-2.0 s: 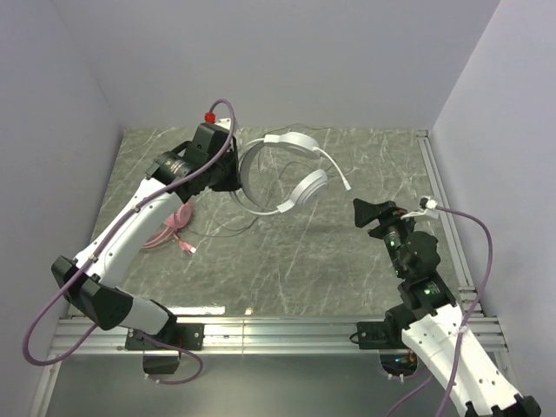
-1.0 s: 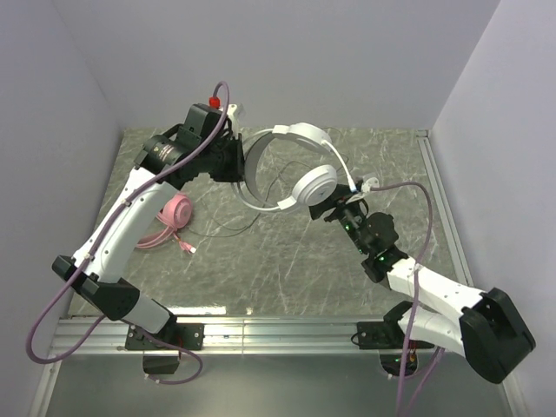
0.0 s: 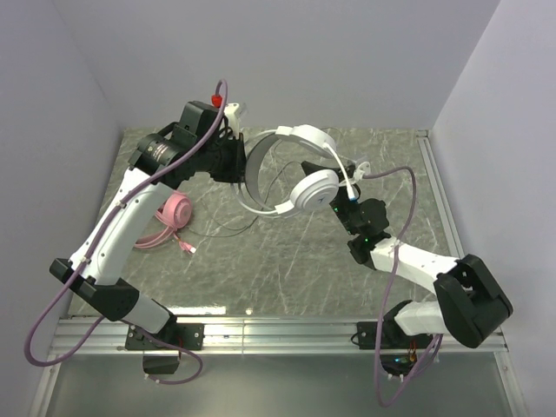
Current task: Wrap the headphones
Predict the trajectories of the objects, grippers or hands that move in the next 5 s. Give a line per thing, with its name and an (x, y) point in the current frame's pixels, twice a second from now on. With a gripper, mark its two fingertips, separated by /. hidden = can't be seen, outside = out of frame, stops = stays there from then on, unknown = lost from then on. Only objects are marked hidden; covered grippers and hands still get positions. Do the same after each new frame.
white headphones: (291, 169) (303, 168) (314, 167) (306, 150) (283, 121) (291, 142) (302, 176) (300, 197) (285, 202) (287, 183) (292, 211)
thin grey headphone cable: (271, 189) (275, 190) (280, 191) (282, 189) (283, 186) (283, 190) (288, 193) (290, 194) (290, 195) (288, 196) (292, 198)
left gripper: (247, 169)/(245, 162) (261, 168)/(260, 162) (276, 168)/(274, 162) (271, 162)/(268, 156) (252, 152)/(247, 147) (271, 167)/(266, 162) (282, 188)/(277, 184) (275, 199)/(271, 195) (265, 198)/(260, 194) (265, 187)/(261, 182) (267, 197)/(266, 191)
right gripper: (301, 175)/(304, 162) (297, 188)/(300, 179) (294, 201)/(297, 197) (288, 216)/(290, 213) (281, 231)/(282, 228) (288, 231)/(288, 228) (299, 231)/(299, 228) (314, 228)/(314, 225) (321, 223)/(322, 220) (315, 227)/(315, 224) (336, 211)/(336, 208)

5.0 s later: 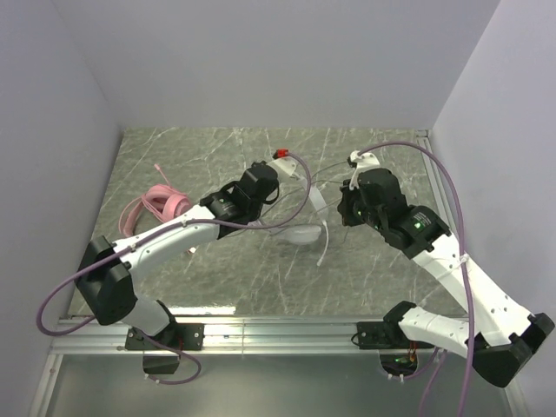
white headphones: (293, 213) (304, 221) (307, 225) (305, 225) (302, 223) (303, 224) (309, 232) (310, 230) (308, 228) (306, 226) (310, 217)
left gripper: (267, 198)/(267, 192) (273, 200)/(275, 194) (273, 201)/(276, 195) (272, 201)/(276, 196) (279, 200)/(282, 195) (287, 202)/(290, 197) (289, 206)/(293, 201) (283, 203)/(287, 198) (279, 204)/(283, 199) (275, 203)/(279, 198) (277, 196)/(281, 191)
right gripper: (338, 209)/(338, 207) (338, 195)/(339, 193) (332, 186)/(334, 184) (323, 185)/(325, 182) (318, 187)/(320, 184) (319, 189)/(321, 187) (318, 195)/(320, 192) (312, 199)/(313, 197) (310, 202)/(312, 200) (309, 205)/(310, 202) (303, 204)/(305, 201)

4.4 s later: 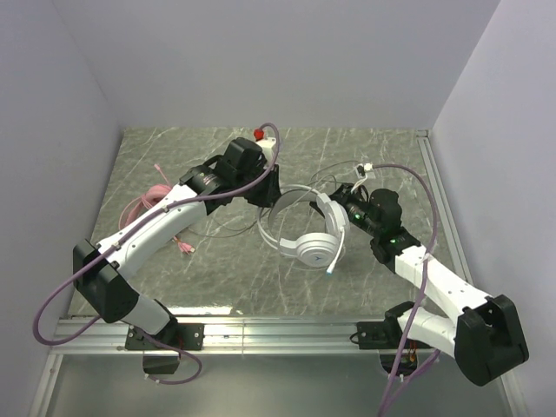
white headphones: (306, 227) (309, 218) (313, 210) (316, 201) (310, 170) (299, 184) (293, 197) (293, 180) (293, 162) (289, 156) (276, 137)
thin grey headphone cable: (294, 203) (294, 202) (294, 200) (294, 198) (283, 191) (285, 195) (287, 198) (285, 195) (283, 192) (282, 191) (277, 191)
left gripper: (275, 204)/(279, 199) (277, 197)/(281, 192) (279, 190)/(283, 185) (281, 183)/(285, 177) (269, 159)/(272, 153) (260, 170)/(264, 164) (256, 180)/(260, 174) (255, 167)/(259, 161) (254, 153)/(257, 147) (248, 150)/(252, 144) (233, 144)/(236, 138)
right gripper: (309, 205)/(311, 202) (304, 204)/(306, 202) (298, 203)/(300, 201) (293, 202)/(295, 200) (284, 221)/(285, 218) (322, 214)/(323, 211) (346, 184)/(348, 181) (325, 197)/(326, 194) (301, 212)/(302, 210) (281, 227)/(282, 225) (261, 238)/(262, 235)

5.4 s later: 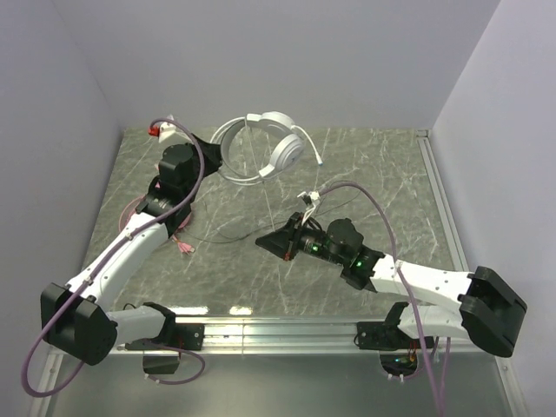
white headphones: (260, 148) (258, 152) (253, 153) (249, 155) (254, 158) (263, 182) (275, 205) (288, 222) (293, 227) (307, 209) (312, 193)
thin grey headphone cable: (269, 200) (265, 202) (264, 219) (264, 232) (270, 231) (279, 232) (283, 233) (282, 234) (280, 235) (283, 227) (284, 219)
left gripper: (222, 155)/(222, 149) (218, 160)/(218, 154) (219, 164)/(218, 158) (220, 168)/(218, 162) (224, 171)/(222, 165) (232, 178)/(233, 172) (248, 183)/(251, 177) (267, 190)/(270, 184) (274, 193)/(278, 187) (284, 177)/(288, 171) (286, 166)/(289, 161)
right gripper: (255, 242)/(255, 240) (256, 243)/(256, 241) (256, 248)/(256, 246) (261, 250)/(261, 247) (287, 234)/(287, 231) (313, 209)/(313, 207) (326, 188)/(327, 185) (326, 177)/(327, 174) (326, 186)/(327, 184) (330, 183)/(332, 180) (327, 192)/(329, 189)

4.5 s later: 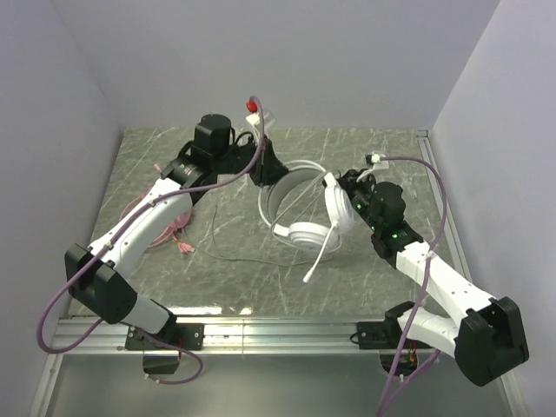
white headphones: (308, 208) (312, 192) (317, 176) (314, 169) (305, 165) (295, 161) (285, 156) (275, 150) (270, 147) (269, 146) (269, 168)
thin grey headphone cable: (283, 227) (284, 218) (285, 210) (283, 208) (278, 210) (273, 212) (269, 212) (266, 211) (268, 211) (274, 212) (281, 220)
left gripper: (285, 175)/(288, 170) (286, 166)/(289, 160) (287, 156)/(290, 151) (282, 154)/(285, 148) (270, 158)/(273, 152) (258, 162)/(261, 156) (249, 163)/(251, 157) (242, 163)/(242, 157) (241, 163)/(239, 157) (243, 165)/(242, 159) (244, 171)/(244, 165)
right gripper: (330, 182)/(332, 180) (327, 192)/(329, 190) (324, 202)/(326, 199) (314, 209)/(316, 206) (296, 220)/(297, 218) (277, 232)/(278, 229) (268, 240)/(268, 237) (265, 245)/(265, 242) (270, 240)/(270, 237) (280, 228)/(280, 225) (300, 215)/(300, 213)

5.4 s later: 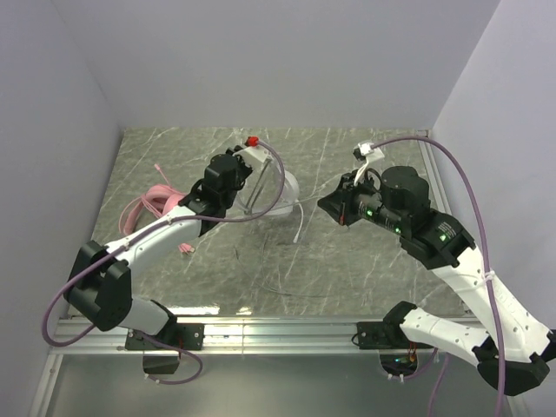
white headphones: (269, 187) (277, 212) (286, 225) (285, 227) (284, 228) (282, 220) (280, 211) (282, 210) (284, 208) stops
thin grey headphone cable: (287, 228) (291, 234) (292, 239) (289, 240) (286, 242) (282, 235) (279, 230) (280, 228) stops
left gripper: (245, 176)/(247, 170) (255, 183)/(259, 178) (263, 191)/(267, 186) (262, 193)/(266, 188) (262, 194)/(266, 189) (267, 185)/(270, 180) (271, 178)/(274, 172) (274, 174)/(277, 169) (274, 171)/(277, 166) (272, 169)/(275, 164) (271, 167)/(274, 162)
right gripper: (317, 204)/(318, 202) (332, 184)/(333, 181) (331, 176)/(332, 174) (323, 184)/(324, 181) (315, 190)/(316, 187) (309, 193)/(311, 190) (305, 195)/(307, 193) (307, 197)/(309, 194) (309, 198)/(311, 196) (312, 201)/(314, 199) (314, 205)/(316, 202)

